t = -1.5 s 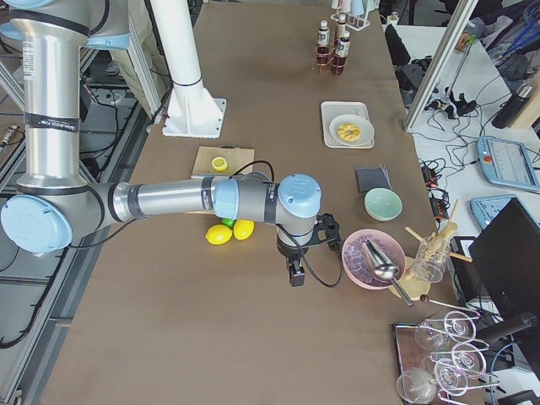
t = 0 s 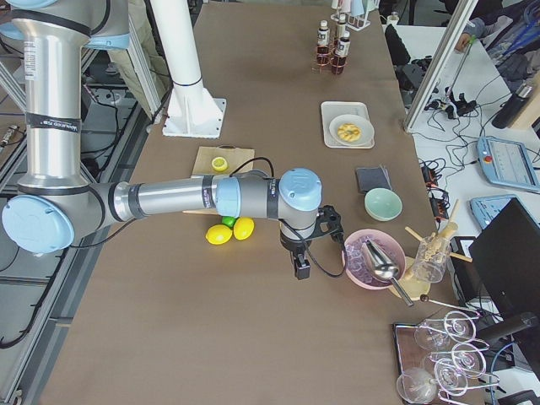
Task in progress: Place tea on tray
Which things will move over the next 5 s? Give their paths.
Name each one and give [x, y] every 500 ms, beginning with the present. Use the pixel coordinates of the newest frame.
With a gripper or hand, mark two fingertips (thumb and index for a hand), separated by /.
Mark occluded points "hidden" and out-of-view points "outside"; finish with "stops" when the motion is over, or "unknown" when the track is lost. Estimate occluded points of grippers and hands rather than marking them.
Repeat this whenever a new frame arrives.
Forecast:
robot's left gripper: outside outside outside outside outside outside [320, 3]/[317, 11] [325, 15]/[322, 22] [327, 20]/[324, 27] [326, 24]/[325, 27] [327, 20]/[326, 23]

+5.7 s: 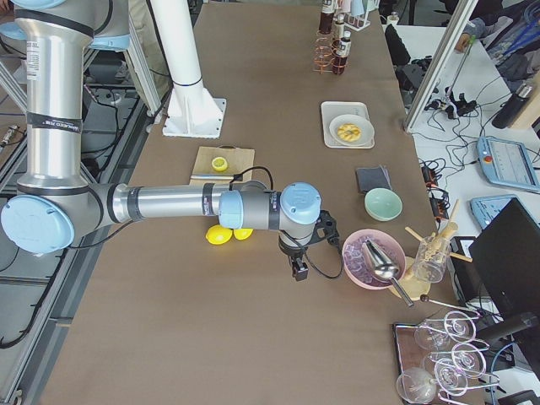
dark tea bottle with white cap: [327, 13] [313, 39] [298, 65] [285, 86] [276, 94] [275, 96] [273, 98] stops
hand on the left: outside outside outside [150, 40]/[146, 44] [146, 47]/[143, 52] [127, 55]/[123, 61] [108, 64]/[104, 70] [87, 66]/[84, 73] [64, 57]/[64, 64] [44, 51]/[48, 58] [40, 55]/[44, 62]
robot's left gripper: outside outside/[325, 1] [310, 35]/[310, 37] [290, 66]/[289, 70] [282, 74]/[281, 78] [279, 77]/[278, 81] [278, 78]/[277, 82] [278, 79]/[277, 83] [278, 77]/[276, 83] [288, 64]/[287, 71] [305, 35]/[302, 42]
robot's right gripper: [286, 246]/[296, 274] [287, 244]/[298, 272] [289, 240]/[300, 268] [291, 235]/[302, 262] [291, 233]/[302, 260] [290, 233]/[302, 260] [289, 234]/[300, 261] [290, 230]/[302, 257] [299, 191]/[309, 215] [300, 130]/[304, 152] [295, 96]/[296, 114]

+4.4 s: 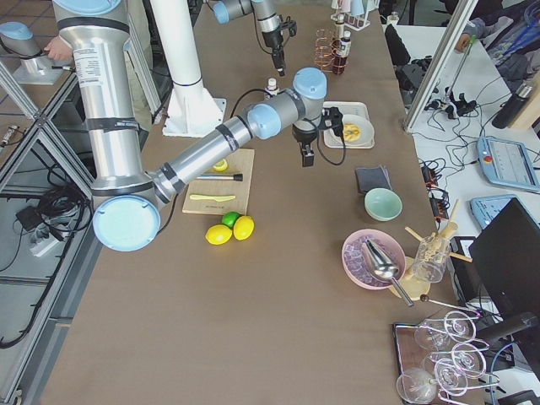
dark tea bottle with white cap: [272, 101] [272, 101] [272, 101] [272, 101] [272, 101] [272, 101] [276, 101] [302, 97] [328, 93] [348, 90] [349, 93]
hand on the left: [46, 51]/[49, 57] [41, 54]/[45, 61] [36, 58]/[41, 65] [33, 62]/[39, 69] [56, 68]/[58, 73] [79, 74]/[77, 78] [98, 78]/[93, 82] stops
robot's left gripper: [284, 70]/[282, 76] [302, 41]/[300, 47] [309, 23]/[305, 31] [310, 17]/[305, 25] [310, 17]/[305, 25] [308, 18]/[304, 25] [308, 18]/[304, 26] [308, 18]/[304, 25] [307, 14]/[303, 21] stops
robot's right gripper: [300, 143]/[305, 166] [296, 102]/[298, 121] [295, 77]/[295, 93] [285, 74]/[284, 88] [278, 77]/[277, 90] [275, 77]/[274, 88] [275, 80]/[274, 86] [287, 71]/[287, 76] [334, 64]/[333, 69] [355, 70]/[354, 75] [355, 72]/[354, 77]

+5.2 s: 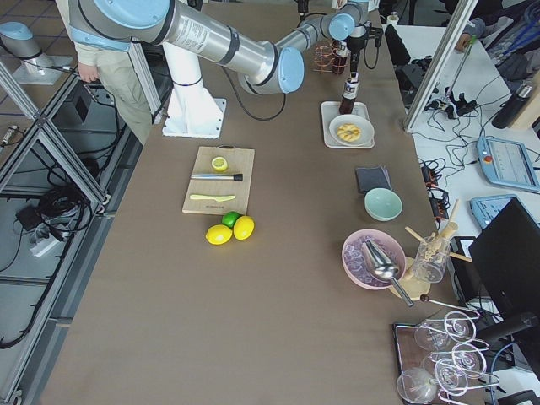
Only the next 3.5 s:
robot's left gripper: [306, 13]/[303, 21] [309, 1]/[306, 8] outside outside outside outside outside outside
robot's right gripper: [355, 68]/[353, 77] [357, 61]/[357, 75] [353, 100]/[357, 116] [341, 170]/[352, 190] [312, 228]/[322, 257] [298, 246]/[307, 277] [299, 247]/[308, 277] [303, 235]/[314, 263]

